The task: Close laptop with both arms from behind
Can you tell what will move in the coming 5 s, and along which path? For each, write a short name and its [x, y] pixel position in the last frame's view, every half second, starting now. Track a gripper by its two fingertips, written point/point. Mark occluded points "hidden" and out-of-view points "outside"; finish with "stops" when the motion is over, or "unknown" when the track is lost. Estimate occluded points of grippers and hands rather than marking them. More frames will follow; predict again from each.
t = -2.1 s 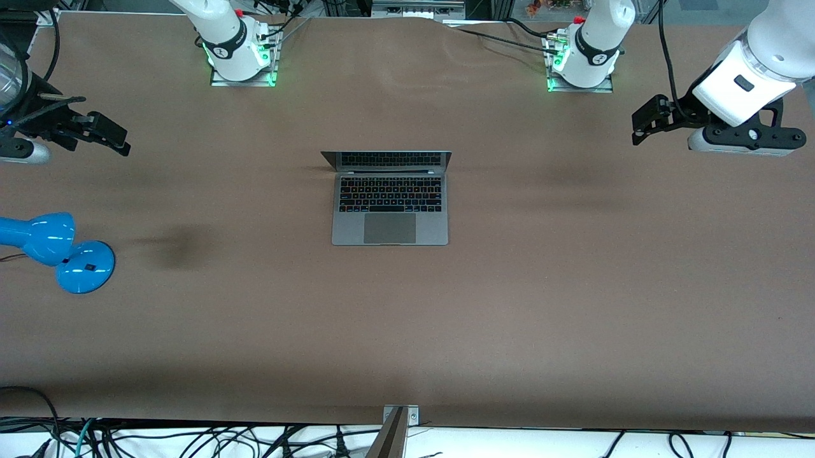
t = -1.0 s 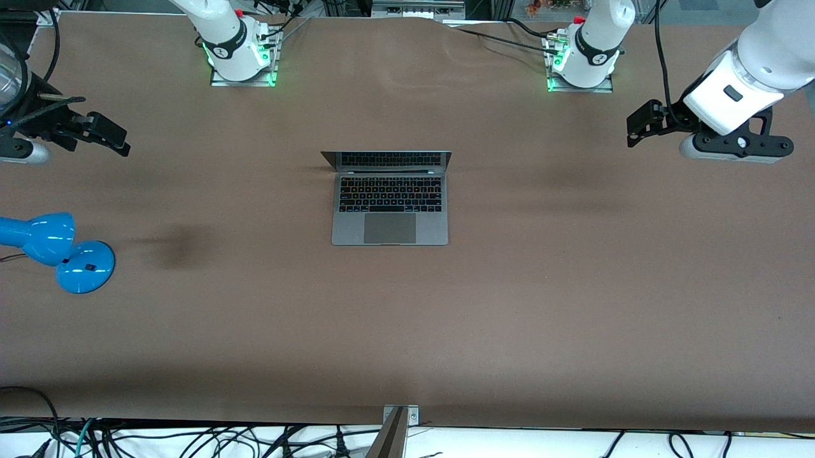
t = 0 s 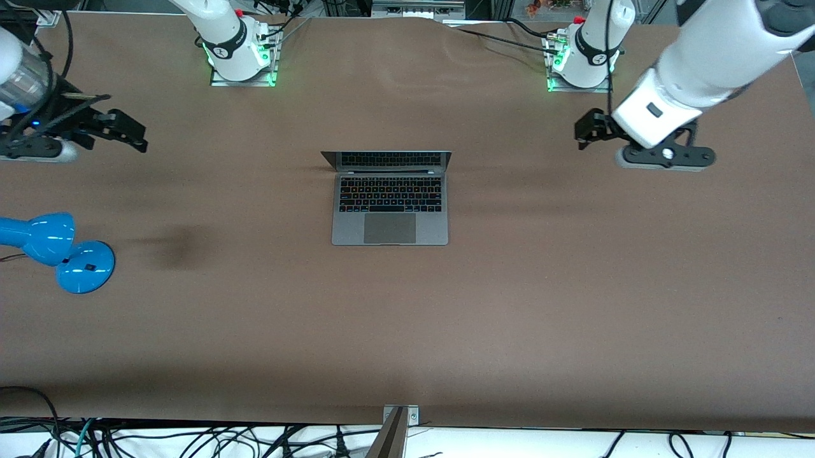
robot's left gripper: [582, 145]/[631, 147] [519, 122]/[566, 122] [467, 114]/[510, 111] [446, 121]/[478, 119] [441, 123]/[443, 123] [440, 137]/[440, 137] [438, 148]/[438, 148] [440, 161]/[440, 161] [442, 184]/[442, 184] [449, 203]/[449, 203] [448, 210]/[448, 210]
robot's right gripper: [94, 146]/[143, 149] [176, 141]/[224, 135] [260, 122]/[289, 118] [309, 115]/[313, 114] [330, 123]/[332, 123] [337, 144]/[339, 144] [333, 155]/[335, 155] [330, 169]/[332, 169] [333, 181]/[334, 181] [332, 195]/[334, 195] [333, 213]/[335, 213]

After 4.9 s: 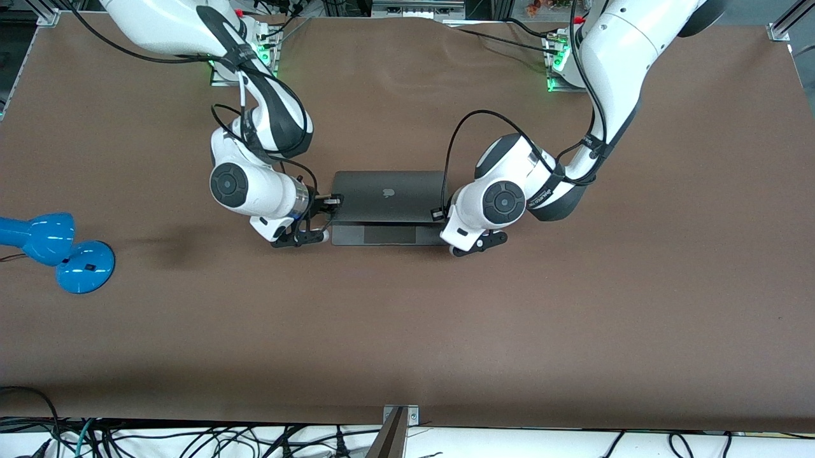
robot's left gripper: [448, 210]/[449, 210] [443, 213]/[443, 213] [443, 218]/[444, 218] [443, 223]/[444, 223] [443, 224]/[443, 224] [442, 225]/[443, 225] [437, 233]/[453, 228] [443, 240]/[475, 229] [473, 217]/[510, 205] [522, 197]/[565, 186] [569, 161]/[618, 154]
robot's right gripper: [332, 210]/[333, 210] [337, 223]/[339, 223] [334, 233]/[336, 233] [338, 240]/[339, 240] [341, 244]/[342, 244] [341, 248]/[350, 246] [321, 238]/[353, 231] [235, 199]/[276, 191] [177, 165]/[224, 160] [111, 141]/[161, 143] [84, 132]/[133, 138]

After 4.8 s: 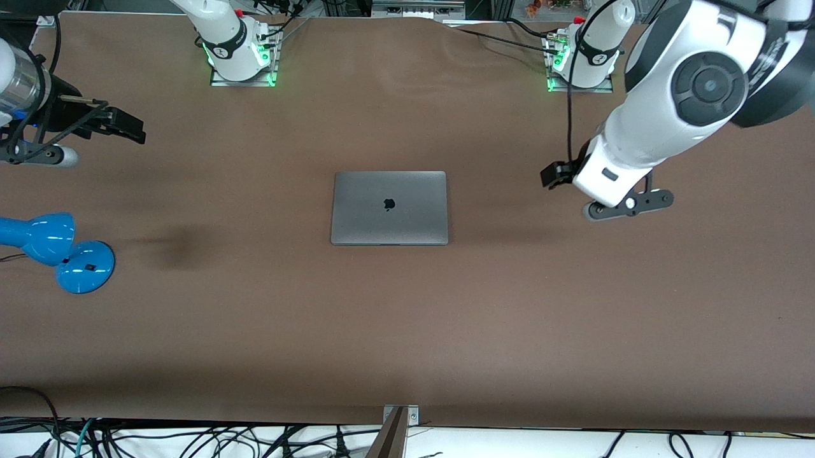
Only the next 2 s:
robot's left gripper: [550, 184]/[596, 176] [606, 133]/[659, 131] [638, 119]/[688, 121] [655, 112]/[708, 115] [665, 111]/[719, 113]
robot's right gripper: [93, 135]/[142, 139] [64, 139]/[114, 146] [56, 149]/[106, 156] stops

